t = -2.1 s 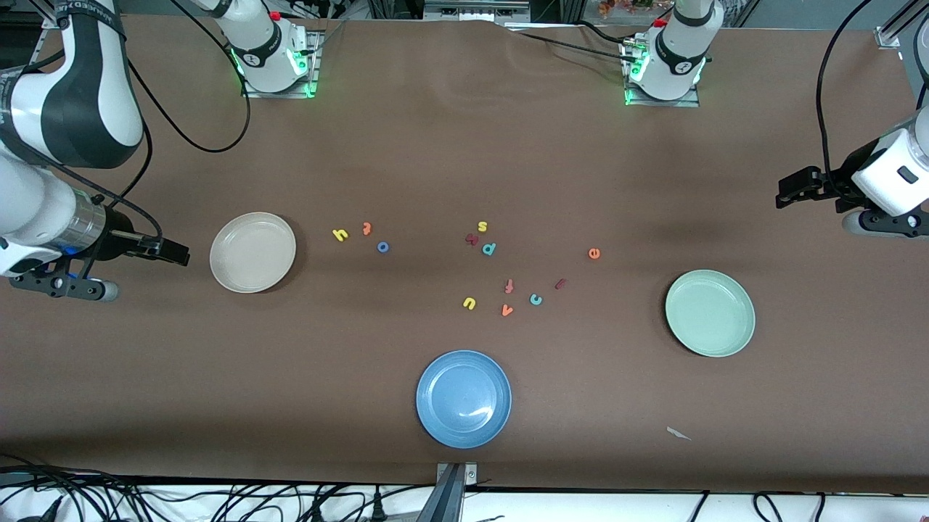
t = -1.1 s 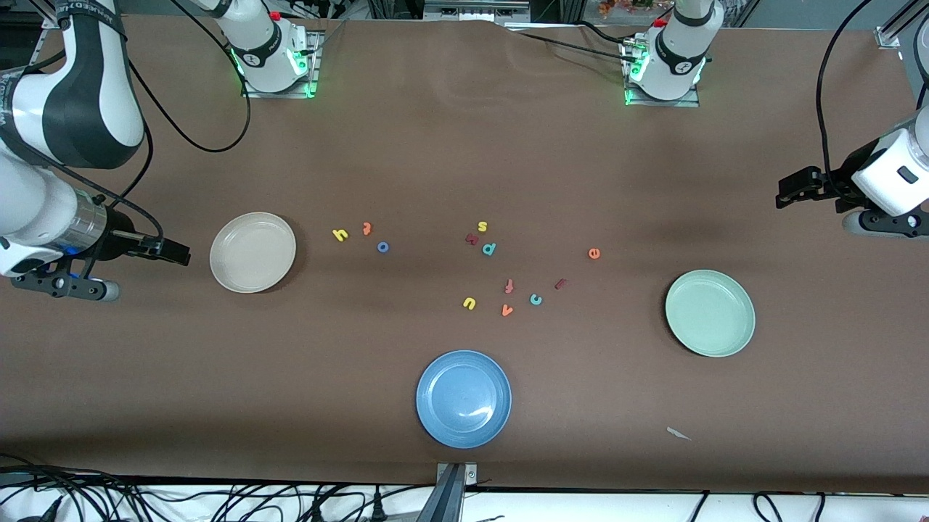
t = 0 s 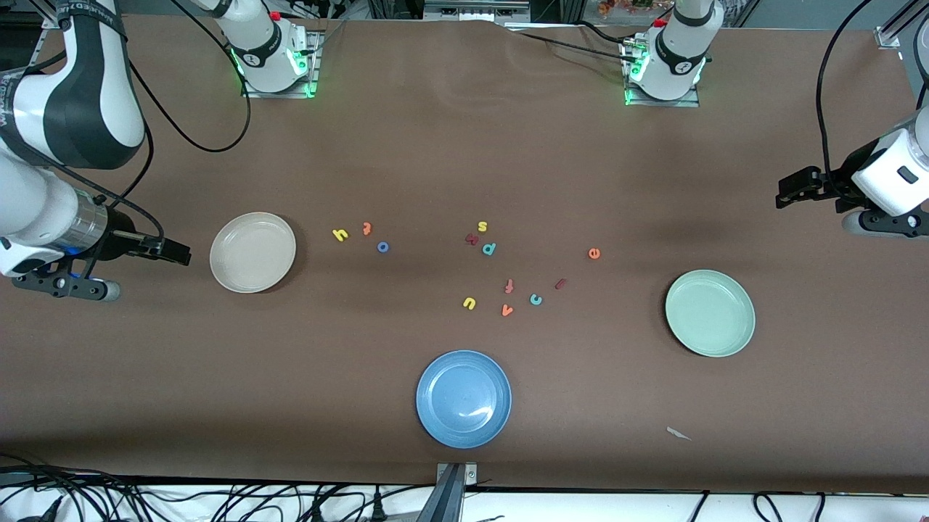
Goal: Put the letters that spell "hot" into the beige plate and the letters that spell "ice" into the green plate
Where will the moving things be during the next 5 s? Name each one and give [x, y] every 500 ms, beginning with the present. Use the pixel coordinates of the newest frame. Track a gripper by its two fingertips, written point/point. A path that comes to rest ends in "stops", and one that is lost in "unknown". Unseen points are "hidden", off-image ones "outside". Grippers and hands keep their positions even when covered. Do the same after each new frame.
robot's left gripper: [779, 202]/[834, 206] [779, 202]/[834, 207] [779, 202]/[834, 207] [779, 202]/[834, 207] [780, 203]/[835, 208] [779, 204]/[834, 209] [756, 212]/[810, 215] [703, 227]/[754, 228] [656, 239]/[703, 241] [620, 245]/[662, 246] [593, 255]/[634, 255]
robot's right gripper: [138, 252]/[187, 260] [140, 251]/[188, 260] [140, 251]/[188, 260] [140, 252]/[188, 260] [146, 251]/[194, 260] [200, 243]/[244, 259] [254, 237]/[297, 250] [296, 236]/[338, 248] [330, 242]/[370, 251] [344, 244]/[382, 252] [345, 239]/[382, 247]

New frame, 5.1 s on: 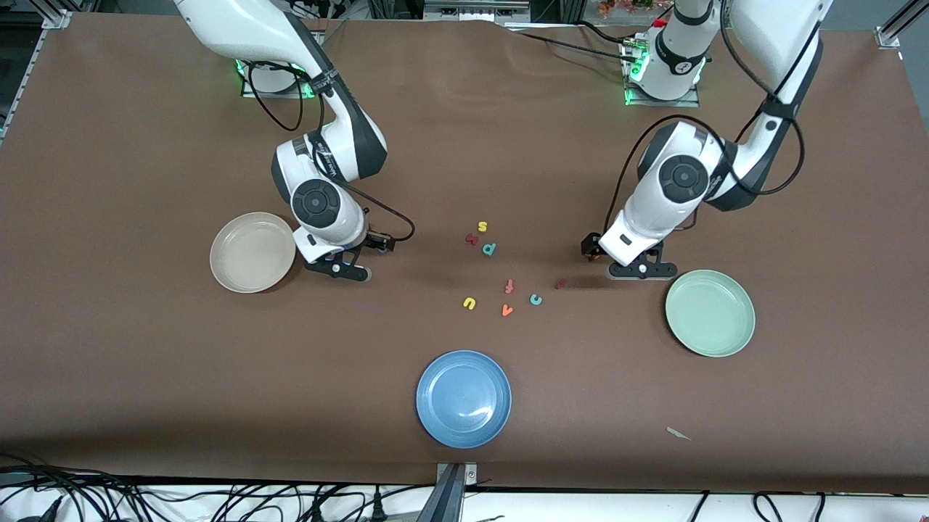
robot's left gripper: [590, 256]/[630, 257] [582, 257]/[620, 259] [576, 253]/[612, 255] [580, 253]/[609, 255] [582, 253]/[603, 254] [584, 253]/[598, 254] [586, 253]/[597, 253] [601, 257]/[613, 257] [643, 272]/[655, 274] [697, 284]/[709, 288] [706, 293]/[722, 298]
robot's right gripper: [345, 238]/[383, 246] [345, 236]/[383, 244] [348, 235]/[385, 243] [350, 237]/[387, 245] [353, 240]/[390, 248] [360, 244]/[395, 251] [367, 250]/[398, 253] [371, 249]/[396, 251] stops

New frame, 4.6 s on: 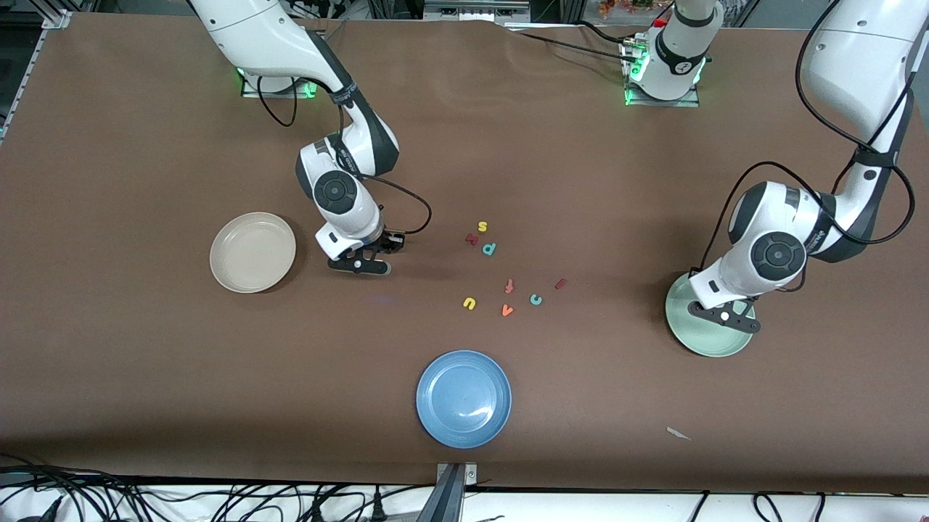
robot's left gripper: [704, 287]/[717, 291] [704, 293]/[728, 302] [674, 289]/[713, 303] [619, 278]/[658, 292] [571, 268]/[607, 281] [545, 269]/[579, 280] [548, 275]/[573, 283] [546, 275]/[568, 282] [549, 280]/[565, 284] [553, 282]/[563, 284] [557, 283]/[561, 284]
robot's right gripper: [376, 249]/[389, 250] [378, 249]/[388, 250] [375, 248]/[386, 249] [321, 249]/[333, 250] [259, 248]/[271, 248] [249, 245]/[261, 245] [235, 248]/[246, 248] [233, 250]/[256, 249] [237, 249]/[275, 248] [266, 244]/[303, 246] [300, 240]/[336, 244]

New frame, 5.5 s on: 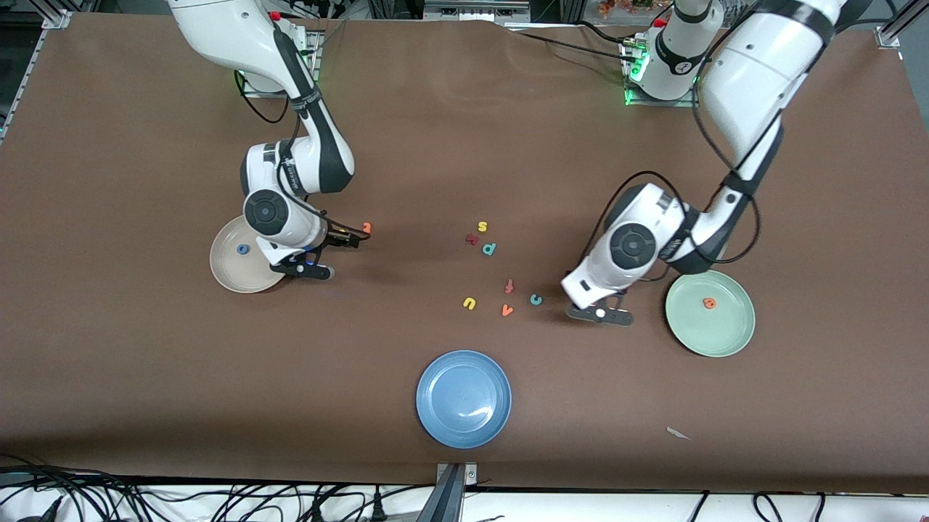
robot's left gripper: [584, 288]/[588, 289] [650, 297]/[654, 298] [706, 302]/[710, 304] [696, 298]/[724, 313] [649, 291]/[688, 306] [589, 282]/[629, 291] [552, 280]/[592, 285] [525, 283]/[563, 285] [522, 296]/[559, 297] [523, 298]/[556, 299] [526, 298]/[551, 299]
robot's right gripper: [315, 237]/[350, 243] [322, 235]/[356, 241] [326, 236]/[353, 241] [331, 236]/[352, 241] [337, 238]/[348, 240] [337, 238]/[349, 240] [343, 236]/[356, 237] [341, 235]/[359, 236] [342, 234]/[360, 234] [345, 232]/[355, 232] [335, 233]/[345, 233]

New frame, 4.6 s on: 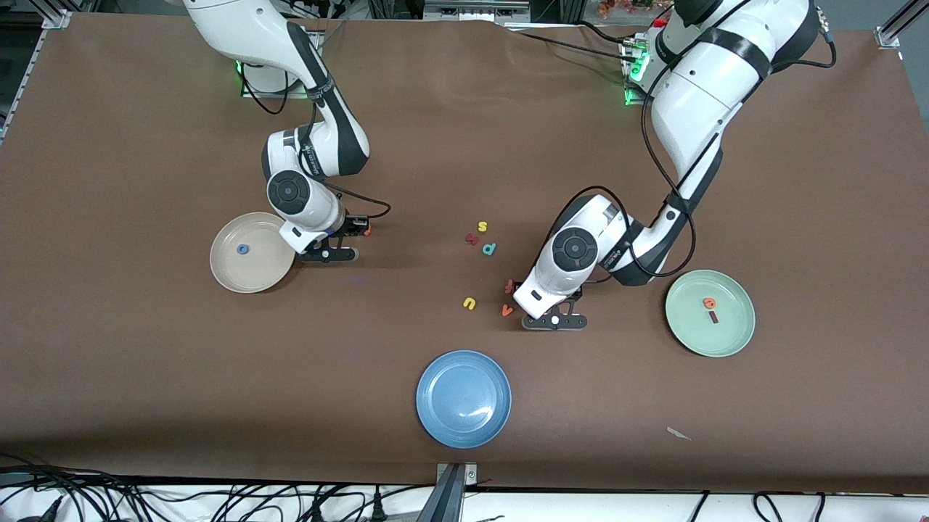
robot's left gripper: [523, 298]/[556, 299] [526, 298]/[550, 298] [526, 298]/[543, 298] [529, 299]/[540, 299] [551, 308]/[563, 308] [615, 304]/[627, 306] [671, 306]/[683, 311] [691, 303]/[712, 315] [689, 299]/[725, 321] [699, 297]/[737, 316] [703, 295]/[743, 311]
robot's right gripper: [345, 232]/[355, 232] [329, 233]/[339, 233] [271, 239]/[281, 239] [263, 240]/[275, 240] [252, 241]/[288, 243] [306, 233]/[341, 240] [340, 231]/[373, 240] [350, 229]/[380, 239] [359, 230]/[381, 237] stops

